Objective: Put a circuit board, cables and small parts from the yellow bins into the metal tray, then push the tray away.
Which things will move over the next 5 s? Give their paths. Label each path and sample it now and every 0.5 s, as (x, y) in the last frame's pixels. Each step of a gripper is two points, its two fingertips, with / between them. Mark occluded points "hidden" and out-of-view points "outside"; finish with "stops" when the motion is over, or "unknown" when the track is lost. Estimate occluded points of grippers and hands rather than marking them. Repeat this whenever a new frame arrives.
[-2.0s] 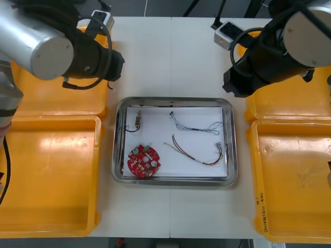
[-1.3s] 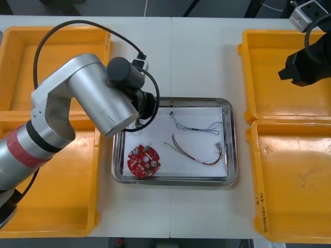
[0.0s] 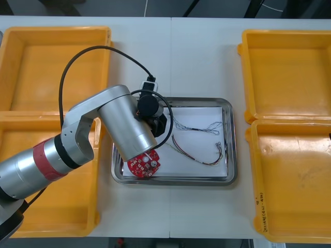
robot's left gripper: (158, 123)/(142, 120) (157, 115)/(140, 112) (137, 97)/(118, 98) (94, 87)/(75, 86) (61, 95)/(41, 96) (40, 111)/(20, 113) (28, 128)/(8, 129) (30, 130)/(10, 131) (32, 131)/(13, 132) stops
robot's right gripper: (330, 138)/outside outside (329, 147)/outside (325, 148)/outside (325, 138)/outside (285, 129)/(301, 122) (245, 142)/(257, 130) (211, 153)/(220, 136) (192, 176)/(199, 158) (177, 183)/(183, 165) (171, 193)/(176, 175)

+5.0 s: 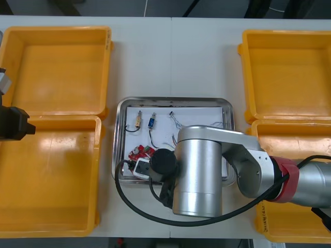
small blue component with wires: (152, 125) (152, 125) (152, 125) (152, 126) (153, 126) (156, 124) (157, 121) (155, 115) (150, 104) (152, 90) (155, 77)
metal tray: (175, 141) (175, 141) (175, 141) (175, 142) (175, 142) (176, 141) (177, 137) (176, 129) (174, 116) (176, 101) (179, 87)
round red circuit board: (144, 162) (144, 162) (144, 162) (144, 162) (144, 162) (145, 160) (145, 156) (145, 149) (143, 138) (146, 122) (149, 108)
small yellow component with wires: (137, 122) (137, 122) (137, 123) (137, 123) (138, 123) (141, 120) (141, 117) (139, 112) (134, 102) (137, 89) (140, 76)
thin black and white cable: (195, 126) (195, 126) (195, 126) (195, 126) (196, 127) (198, 128) (198, 124) (196, 115) (191, 102) (193, 89) (194, 76)
multicoloured cable: (195, 153) (195, 153) (195, 154) (195, 154) (196, 155) (197, 155) (198, 151) (197, 143) (194, 128) (195, 113) (197, 99)
robot's right gripper: (171, 193)/(176, 175) (168, 195)/(173, 177) (169, 197)/(173, 179) (168, 194)/(172, 177) (171, 192)/(174, 174) (173, 186)/(174, 180) (173, 182)/(174, 177) (176, 172)/(176, 168) (175, 156)/(175, 151) (178, 138)/(178, 134) (179, 122)/(178, 119)

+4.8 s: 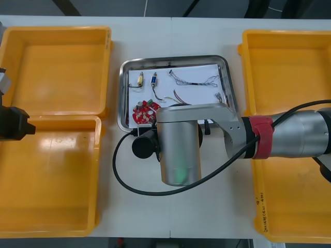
small blue component with wires: (154, 82) (157, 70) (162, 61) (165, 52) (165, 49) (165, 48) (164, 49) (164, 49) hidden hidden (164, 49)
metal tray: (177, 92) (180, 80) (184, 71) (186, 61) (185, 59) stops
round red circuit board: (147, 113) (152, 100) (155, 90) (158, 80) (157, 77) stops
small yellow component with wires: (139, 81) (142, 69) (147, 60) (151, 51) (151, 47) (151, 46) (151, 47) (151, 47) hidden hidden (151, 47)
thin black and white cable: (193, 81) (195, 68) (199, 61) (202, 52) stops
multicoloured cable: (196, 104) (198, 91) (201, 83) (203, 73) stops
robot's right gripper: (179, 128)/(179, 125) (182, 115)/(182, 111) (185, 106)/(185, 102) (188, 95)/(188, 91) (185, 93)/(185, 89) (183, 92)/(184, 88) (183, 98)/(184, 83) (187, 99)/(190, 83) (190, 102)/(194, 84) (191, 104)/(204, 89) (210, 100)/(228, 94)

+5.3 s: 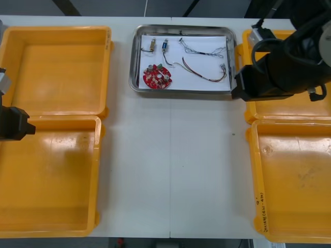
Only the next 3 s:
robot's right gripper: (235, 97)/(254, 96) (279, 104)/(298, 107) (317, 126)/outside (327, 137)/outside (328, 140)/outside stops

